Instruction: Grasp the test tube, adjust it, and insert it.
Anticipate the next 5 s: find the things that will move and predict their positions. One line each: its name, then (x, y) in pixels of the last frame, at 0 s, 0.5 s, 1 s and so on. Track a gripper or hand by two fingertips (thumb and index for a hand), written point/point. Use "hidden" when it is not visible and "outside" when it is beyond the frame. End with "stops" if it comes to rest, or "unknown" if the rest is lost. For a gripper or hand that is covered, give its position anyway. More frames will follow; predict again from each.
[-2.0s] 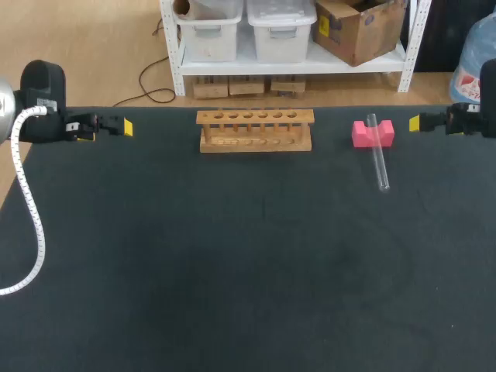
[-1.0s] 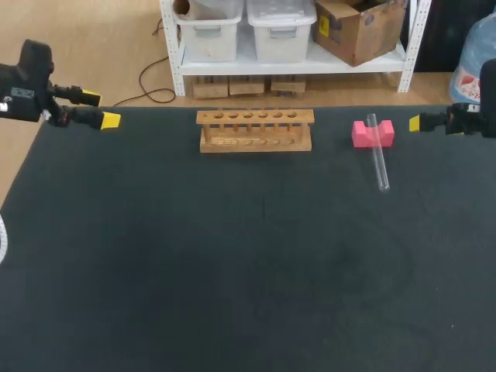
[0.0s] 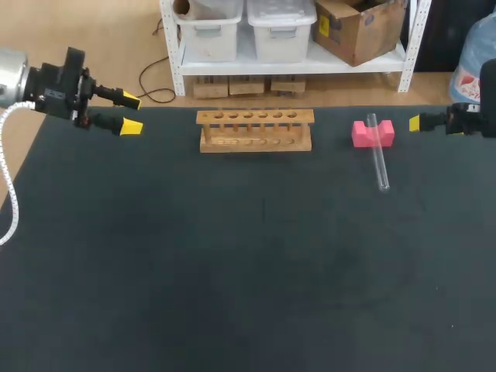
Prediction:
robot's right gripper: (413, 127)/(447, 129) (413, 127)/(447, 129) (413, 127)/(447, 129) (413, 127)/(447, 129) (409, 120)/(444, 121) (381, 124)/(419, 122) (370, 144)/(410, 140) (364, 156)/(404, 148) (361, 158)/(403, 150) (358, 158)/(399, 152) (359, 159)/(399, 156)

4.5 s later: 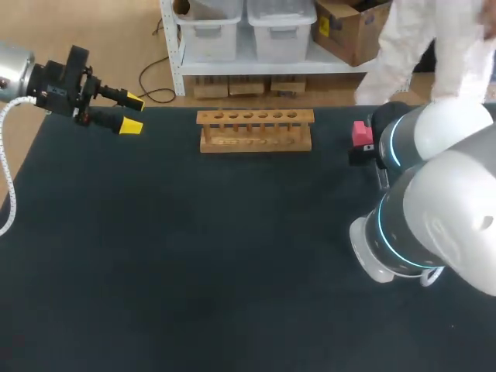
clear glass test tube: (377, 153) (377, 153) (377, 153) (377, 153) (380, 153) (380, 149) (375, 139) (356, 129) (316, 119) (286, 115) (280, 117)
robot's right gripper: (358, 158)/(399, 152) (359, 159)/(399, 156) (360, 160)/(396, 157) (371, 160)/(386, 159) (375, 161)/(384, 160) (378, 158)/(387, 158) (376, 146)/(386, 146) (353, 132)/(363, 131) (305, 125)/(315, 125) (285, 126)/(295, 126) (275, 130)/(285, 130)

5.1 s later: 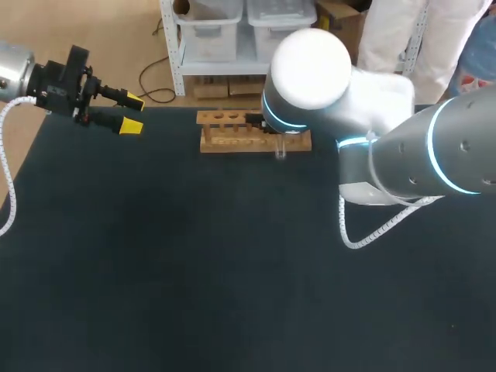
clear glass test tube: (279, 118) (276, 127) (275, 133) (280, 129) (286, 126) (291, 123) (295, 121) (295, 114) (295, 114) (288, 115) (277, 115)
hand on the left: outside outside (363, 17)/(357, 24) (335, 33)/(327, 41) (307, 48)/(297, 59) (287, 72)/(276, 88) (295, 121)/(290, 147) (301, 109)/(299, 128) (318, 35)/(303, 48) outside outside
hand on the right: outside (480, 12)/(484, 19) (462, 16)/(465, 28) (463, 25)/(467, 36) (464, 33)/(470, 45) (457, 41)/(465, 51) (431, 42)/(437, 52) (433, 38)/(439, 52) (438, 18)/(445, 42) outside outside
robot's right gripper: (274, 130)/(284, 130) (271, 134)/(281, 135) (271, 138)/(280, 138) (271, 136)/(280, 136) (275, 128)/(285, 129) (288, 126)/(299, 127) (289, 127)/(300, 127) (289, 127)/(300, 128) (289, 127)/(300, 127) (282, 130)/(292, 130) (273, 130)/(283, 130)

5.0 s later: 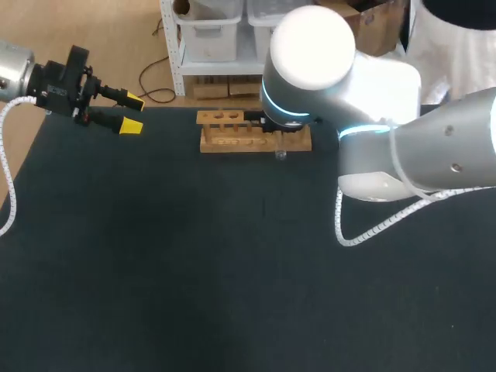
clear glass test tube: (277, 115) (274, 118) (271, 120) (270, 127) (270, 129) (270, 124) (275, 121) (280, 121) (282, 121) (282, 120) (282, 116)
hand on the left: outside outside outside outside outside outside outside (416, 8)/(406, 22) (319, 65)/(319, 88) (268, 106)/(283, 135) (273, 110)/(282, 142)
robot's right gripper: (273, 130)/(283, 130) (268, 131)/(278, 131) (267, 134)/(277, 134) (266, 139)/(276, 139) (266, 141)/(275, 141) (265, 132)/(275, 132) (270, 128)/(281, 128) (276, 125)/(287, 126) stops

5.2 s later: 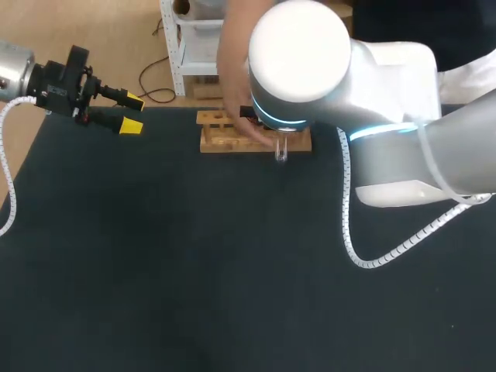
clear glass test tube: (282, 114) (282, 114) (280, 116) (276, 121) (273, 123) (273, 125) (272, 132) (271, 132) (270, 127) (273, 119) (282, 126)
robot's right gripper: (278, 126)/(288, 126) (278, 126)/(288, 126) (277, 128)/(288, 128) (272, 135)/(282, 136) (268, 138)/(278, 138) (268, 140)/(278, 141) (267, 145)/(277, 146) (268, 147)/(277, 147) (265, 138)/(275, 139) (268, 126)/(279, 127) (277, 134)/(288, 135)

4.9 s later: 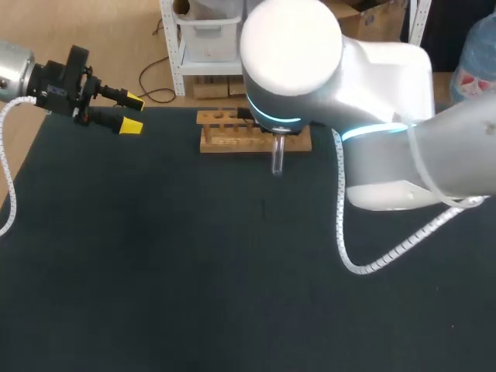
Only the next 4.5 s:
clear glass test tube: (281, 125) (289, 131) (289, 132) (289, 132) hidden (276, 77) (279, 68) (277, 70) (279, 70) (282, 70)
robot's right gripper: (276, 131)/(287, 132) (282, 139)/(294, 139) (282, 139)/(294, 140) (282, 137)/(294, 138) (275, 117)/(286, 119) (267, 98)/(278, 100) (273, 79)/(284, 80) (272, 76)/(283, 77) (273, 73)/(284, 74) (278, 75)/(288, 75)

